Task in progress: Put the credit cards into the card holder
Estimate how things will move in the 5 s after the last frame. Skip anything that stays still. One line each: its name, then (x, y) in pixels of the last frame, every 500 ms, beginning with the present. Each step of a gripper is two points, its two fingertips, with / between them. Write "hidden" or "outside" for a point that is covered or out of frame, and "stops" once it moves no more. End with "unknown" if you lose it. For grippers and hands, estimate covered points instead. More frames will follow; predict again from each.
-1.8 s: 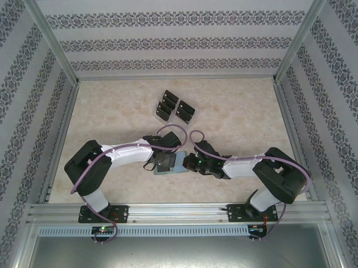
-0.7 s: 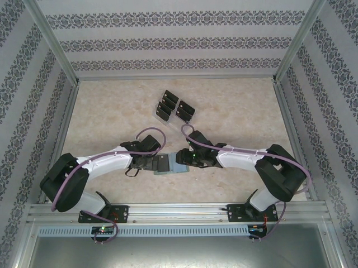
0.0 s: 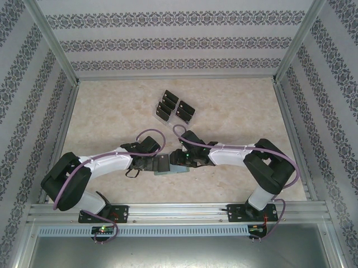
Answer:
clear stand with black cards: (175, 113) (175, 113) (175, 113) (175, 113) (175, 113) (175, 113) (175, 113) (176, 113) (179, 115) (184, 117) (190, 120)
black credit card: (165, 108) (165, 108) (165, 108) (165, 108) (165, 108) (165, 108) (165, 108) (166, 109) (169, 110) (174, 113) (179, 117)
robot's left gripper: (134, 164)/(153, 165) (133, 165)/(153, 165) (129, 161)/(148, 158) (120, 160)/(140, 155) (113, 159)/(133, 153) (114, 159)/(134, 154) (122, 159)/(142, 155) (124, 156)/(144, 152) stops
robot's right gripper: (171, 161)/(179, 162) (167, 161)/(173, 162) (161, 160)/(168, 161) (153, 161)/(160, 162) (140, 159)/(147, 159) (155, 128)/(161, 130) (175, 106)/(183, 107) (177, 116)/(185, 116) (181, 116)/(188, 116) (197, 124)/(205, 124) (195, 124)/(203, 124)

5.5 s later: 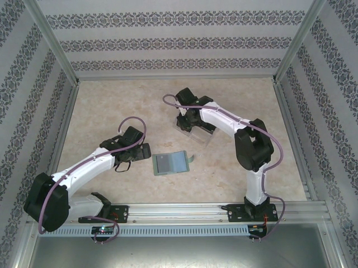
black credit card: (185, 121) (185, 120) (185, 120) (186, 120) (186, 117) (184, 133) (182, 150) (179, 155) (177, 158) (175, 159) (174, 160)
robot's left gripper: (125, 156)/(145, 152) (125, 156)/(145, 153) (125, 156)/(145, 153) (125, 156)/(145, 153) (125, 156)/(145, 153) (125, 156)/(145, 154) (132, 158)/(152, 159) (137, 161)/(157, 164) (135, 162)/(155, 164) stops
robot's right gripper: (183, 125)/(189, 123) (183, 124)/(188, 121) (184, 124)/(187, 122) (184, 123)/(185, 123) (182, 120)/(182, 120) (181, 114)/(181, 114) (184, 149)/(185, 149) (182, 153)/(182, 153) (180, 156)/(180, 156) (178, 159)/(178, 159) (177, 160)/(177, 160)

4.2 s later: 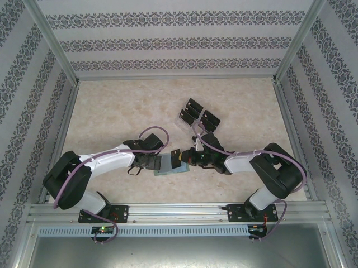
black credit card: (176, 159) (174, 160) (173, 161) (172, 162) (171, 163) (171, 163) (170, 161) stops
robot's left gripper: (135, 161)/(155, 164) (134, 163)/(153, 165) (133, 163)/(153, 165) (131, 162)/(150, 164) (129, 162)/(149, 164) (129, 162)/(149, 164) (129, 162)/(149, 164) (129, 162)/(149, 164) (129, 162)/(149, 164) (129, 162)/(148, 164) (127, 158)/(148, 160)

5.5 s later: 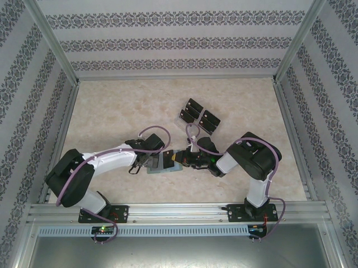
robot's left gripper: (132, 158)/(151, 161) (131, 158)/(150, 160) (130, 158)/(150, 160) (130, 158)/(150, 160) (130, 158)/(150, 160) (130, 158)/(150, 160) (130, 158)/(150, 160) (130, 158)/(150, 160) (130, 158)/(150, 160) (141, 151)/(161, 153) (147, 155)/(167, 158)
robot's right gripper: (172, 158)/(173, 158) (171, 159)/(171, 159) (170, 158)/(170, 158) (169, 159)/(169, 160) (170, 161)/(171, 161) (170, 161)/(170, 161) (167, 160)/(167, 161) (163, 159)/(166, 161) (165, 159)/(172, 163) (176, 158)/(176, 158) (178, 164)/(178, 164)

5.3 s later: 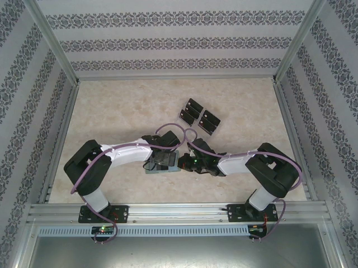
black credit card: (162, 162) (160, 163) (157, 164) (155, 165) stops
robot's left gripper: (150, 156)/(169, 160) (148, 156)/(167, 159) (144, 157)/(163, 161) (140, 158)/(160, 161) (139, 158)/(159, 161) (140, 155)/(160, 157) (137, 155)/(157, 156) (139, 157)/(159, 158) (141, 161)/(160, 162) (140, 162)/(160, 163) (139, 158)/(159, 158)
robot's right gripper: (178, 164)/(178, 164) (178, 164)/(178, 165) (178, 164)/(178, 165) (178, 165)/(178, 165) (178, 163)/(178, 163) (173, 159)/(173, 159) (168, 164)/(168, 164) (172, 165)/(172, 166) (172, 165)/(172, 165) (172, 165)/(173, 165) (170, 161)/(174, 162)

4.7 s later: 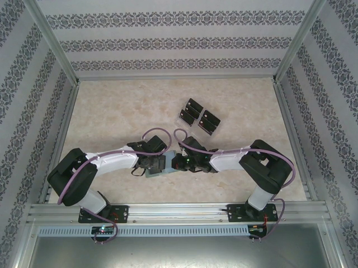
robot's left gripper: (140, 162)/(160, 163) (133, 156)/(153, 154) (124, 168)/(144, 167) (125, 168)/(145, 166) (126, 159)/(146, 157) (125, 162)/(145, 161) (126, 163)/(146, 163) (127, 161)/(147, 161) (121, 155)/(141, 152) (118, 153)/(139, 148) (106, 150)/(127, 141)
robot's right gripper: (172, 165)/(173, 165) (167, 156)/(174, 156) (169, 161)/(175, 161) (166, 165)/(172, 164) (163, 165)/(169, 164) (166, 157)/(173, 157) (168, 161)/(174, 160) (163, 162)/(169, 161) (158, 163)/(164, 162) (147, 164)/(153, 163) (130, 164)/(136, 163)

